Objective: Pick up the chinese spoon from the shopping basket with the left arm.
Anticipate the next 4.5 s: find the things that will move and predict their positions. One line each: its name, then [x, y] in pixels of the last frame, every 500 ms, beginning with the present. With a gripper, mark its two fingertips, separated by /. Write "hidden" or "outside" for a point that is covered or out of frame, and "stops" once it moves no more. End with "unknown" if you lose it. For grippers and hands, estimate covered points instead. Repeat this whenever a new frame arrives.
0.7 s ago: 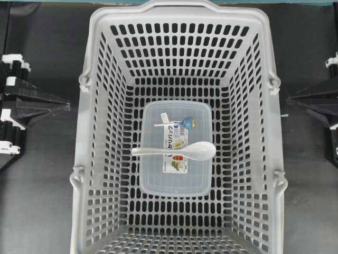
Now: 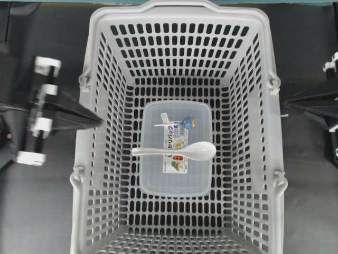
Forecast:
robot's left gripper: [110, 124]/[110, 128] [153, 129]/[152, 139] [181, 134]/[178, 171] [180, 143]/[177, 176] [178, 150]/[176, 165] [183, 145]/[183, 155] [194, 138]/[193, 151] [194, 140]/[193, 152] [189, 139]/[189, 151] [190, 139]/[189, 151]
robot's right gripper: [301, 101]/[300, 92] [303, 118]/[298, 79] [305, 122]/[300, 80] [307, 122]/[301, 79] stops

